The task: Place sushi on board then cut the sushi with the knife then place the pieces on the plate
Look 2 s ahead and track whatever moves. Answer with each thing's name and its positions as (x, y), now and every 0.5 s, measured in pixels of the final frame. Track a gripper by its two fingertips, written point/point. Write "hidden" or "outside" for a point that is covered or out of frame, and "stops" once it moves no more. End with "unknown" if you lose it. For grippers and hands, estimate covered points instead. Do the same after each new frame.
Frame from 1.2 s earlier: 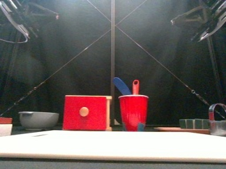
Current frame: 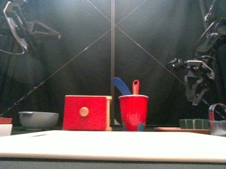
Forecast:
green toy sushi roll: (195, 124) (195, 124) (195, 124) (192, 111) (189, 99)
left gripper: (60, 37)/(59, 35) (59, 40)/(58, 39) (58, 43)/(58, 41) (57, 44)/(57, 43) (57, 46)/(57, 44)
right gripper: (195, 105)/(189, 101) (200, 116)/(193, 113) (195, 127)/(191, 125) (190, 114)/(187, 112) (185, 100)/(183, 99)

